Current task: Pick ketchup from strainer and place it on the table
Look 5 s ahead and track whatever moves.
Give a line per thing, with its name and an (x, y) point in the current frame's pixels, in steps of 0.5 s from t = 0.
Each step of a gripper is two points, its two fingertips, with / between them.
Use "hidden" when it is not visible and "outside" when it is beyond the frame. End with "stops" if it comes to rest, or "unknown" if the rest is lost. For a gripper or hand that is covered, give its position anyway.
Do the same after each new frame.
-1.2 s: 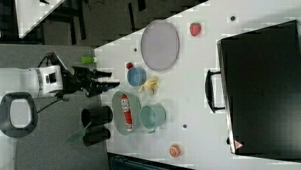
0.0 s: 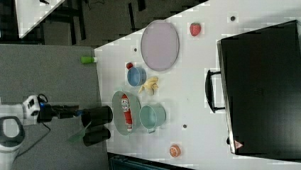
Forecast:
red ketchup bottle: (127, 112) (127, 112) (127, 112) (127, 112) (121, 111) (116, 110) (103, 103) (86, 94) (117, 76) (147, 64) (164, 76)
black robot gripper: (79, 107)/(83, 112) (95, 109)/(99, 113) (112, 111)/(114, 113) (128, 113)/(130, 114) (124, 112)/(127, 113) (119, 111)/(123, 112) (107, 104)/(110, 106) (90, 95)/(95, 97) (121, 80)/(126, 81) (151, 69)/(156, 70) (167, 80)/(172, 82)

